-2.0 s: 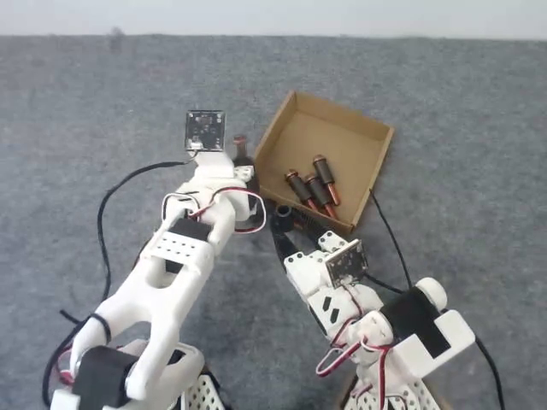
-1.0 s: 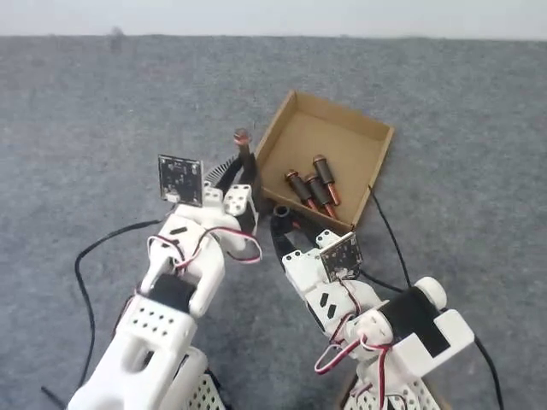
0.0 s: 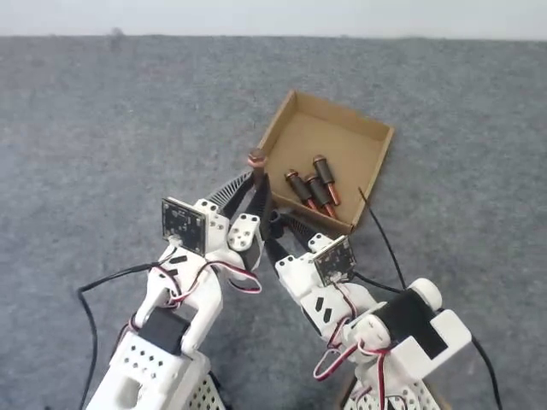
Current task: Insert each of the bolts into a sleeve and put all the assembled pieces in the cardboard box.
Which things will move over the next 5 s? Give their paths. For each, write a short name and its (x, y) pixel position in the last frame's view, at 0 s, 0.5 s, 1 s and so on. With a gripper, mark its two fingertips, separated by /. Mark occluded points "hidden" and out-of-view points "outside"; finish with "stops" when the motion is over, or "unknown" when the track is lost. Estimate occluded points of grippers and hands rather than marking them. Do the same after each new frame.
copper bolt: (260, 174) (267, 183) (270, 188) (272, 189) (271, 186) (271, 186) (275, 183) (282, 181) (280, 183) stops
left gripper: (254, 173)/(266, 174) (260, 181)/(272, 183) (263, 185)/(275, 188) (265, 187)/(277, 190) (264, 181)/(277, 184) (265, 181)/(277, 184) (269, 179)/(281, 182) (276, 179)/(288, 182) (274, 180)/(286, 183) stops

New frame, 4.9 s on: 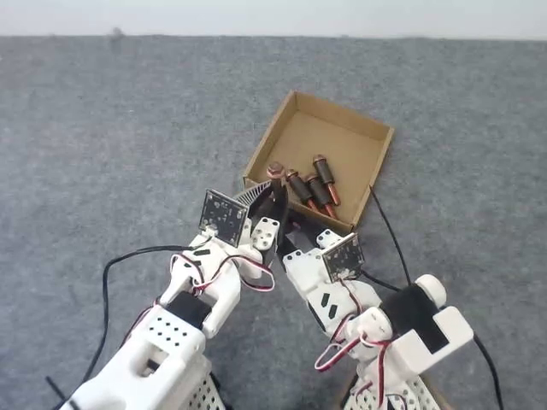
copper bolt: (277, 185) (277, 186) (278, 187) (283, 190) (284, 191) (302, 196) (310, 194) (319, 190) (319, 190) (318, 179) (317, 163)
black sleeve: hidden hidden hidden (286, 202) (286, 202) (302, 196) (310, 193) (319, 188) (319, 188) (318, 176) (317, 160)
left gripper: (271, 181)/(284, 185) (272, 182)/(285, 186) (272, 183)/(285, 187) (276, 186)/(289, 190) (276, 186)/(289, 190) (263, 184)/(300, 199) (258, 192)/(289, 202) (210, 204)/(221, 200) (185, 228)/(196, 225) (188, 234)/(199, 231) (190, 237)/(201, 236)
right gripper: (273, 217)/(291, 210) (275, 215)/(292, 208) (277, 212)/(293, 205) (279, 204)/(295, 197) (279, 202)/(296, 195) (294, 196)/(311, 190) (303, 193)/(320, 187) (311, 187)/(329, 182) (310, 187)/(329, 182) (309, 175)/(328, 171) (308, 158)/(327, 153)

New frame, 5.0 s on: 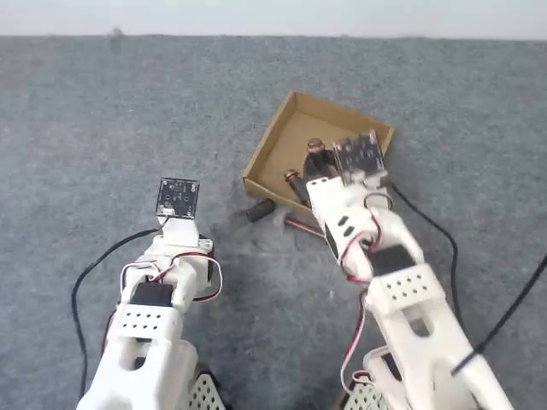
copper bolt: (317, 163) hidden hidden hidden (340, 179) stops
black sleeve: (317, 160) hidden hidden hidden (339, 172) stops
left gripper: (190, 237)/(201, 236) (190, 235)/(201, 233) (190, 234)/(201, 232) (189, 232)/(200, 230) (181, 226)/(192, 223) (161, 216)/(172, 212) (147, 209)/(158, 202) (147, 208)/(158, 202) (148, 208)/(159, 202) (148, 208)/(159, 202) (152, 210)/(163, 205)
right gripper: (308, 158)/(327, 153) (324, 166)/(342, 162) (330, 170)/(350, 167) (317, 188)/(336, 178) (292, 221)/(301, 200) (276, 232)/(279, 208) (264, 226)/(264, 202) (261, 221)/(257, 201) (263, 216)/(261, 201) (280, 221)/(285, 207) (329, 235)/(341, 225)

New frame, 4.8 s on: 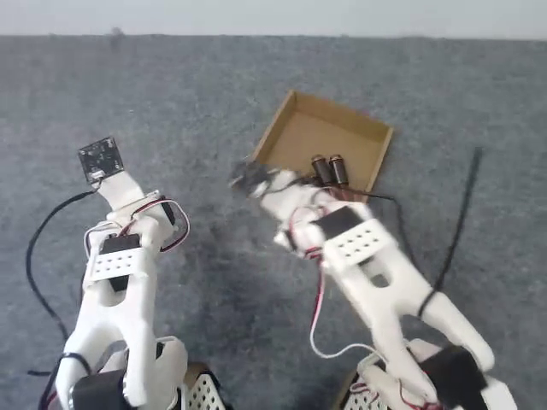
copper bolt: hidden hidden (313, 231) (313, 231) hidden hidden hidden hidden (284, 258) (237, 247) (220, 236)
left gripper: (148, 208)/(159, 202) (159, 213)/(170, 210) (179, 220)/(190, 221) (251, 231)/(261, 241) (291, 224)/(291, 249) (309, 221)/(306, 244) (315, 225)/(311, 237) (300, 233)/(303, 242) (285, 240)/(295, 247) (236, 231)/(247, 235) (215, 225)/(226, 225)
right gripper: (303, 232)/(314, 220) (368, 238)/(381, 232) (424, 244)/(440, 245) (427, 249)/(443, 251) stops

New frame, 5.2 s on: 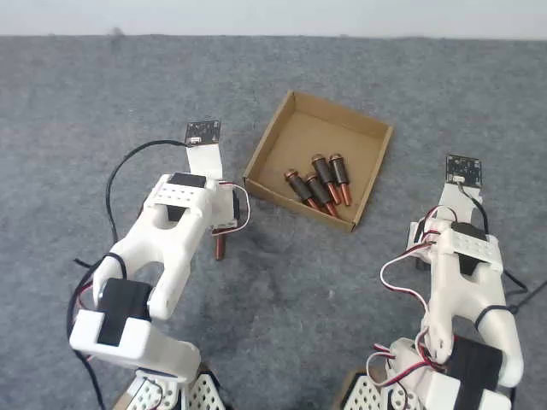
copper bolt: (220, 236) (217, 235) (215, 236) (200, 231) (193, 228) (192, 227) (193, 226) (194, 225) (193, 225) (193, 225) (211, 201)
black sleeve: hidden hidden hidden hidden (379, 164) (363, 138) (341, 140) (321, 171) (327, 194) (279, 224) (273, 228)
left gripper: (215, 225)/(226, 225) (211, 223)/(222, 223) (210, 223)/(221, 225) (194, 219)/(206, 219) (187, 215)/(199, 215) (186, 214)/(198, 214) (187, 213)/(199, 213) (188, 212)/(200, 212) (187, 212)/(199, 212) (187, 212)/(199, 212) (205, 189)/(217, 189)
right gripper: (429, 248)/(445, 249) (429, 248)/(445, 249) (429, 248)/(445, 249) (423, 231)/(440, 232) (389, 182)/(407, 182) (352, 127)/(372, 126) (330, 129)/(350, 126) (311, 161)/(331, 157) (316, 191)/(336, 186) (268, 222)/(286, 213) (262, 225)/(280, 216)

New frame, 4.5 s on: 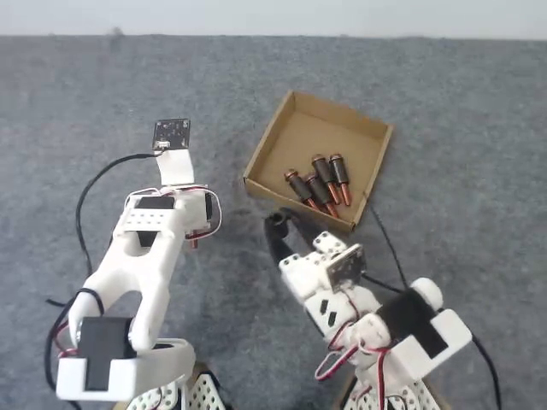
copper bolt: (193, 225) (211, 201) (228, 177) (241, 170) (251, 174) (259, 179) (260, 183) (261, 188) (256, 190) (255, 192) (256, 195)
black sleeve: (279, 224) (273, 228) (267, 232) (265, 233) (265, 233) (265, 233) (265, 233) (265, 234) (267, 233) stops
left gripper: (187, 212)/(199, 212) (205, 189)/(217, 189) (223, 166)/(235, 166) (235, 159)/(248, 160) (244, 164)/(258, 164) (251, 168)/(267, 168) (251, 173)/(267, 173) (250, 178)/(268, 179) (245, 179)/(263, 181) (244, 182)/(262, 183) (245, 185)/(263, 187)
right gripper: (268, 222)/(286, 213) (262, 225)/(280, 216) (256, 228)/(274, 219) (254, 230)/(272, 220) (254, 230)/(272, 220) (254, 230)/(272, 220) (254, 230)/(272, 220) (254, 231)/(272, 222) (256, 230)/(274, 221) stops

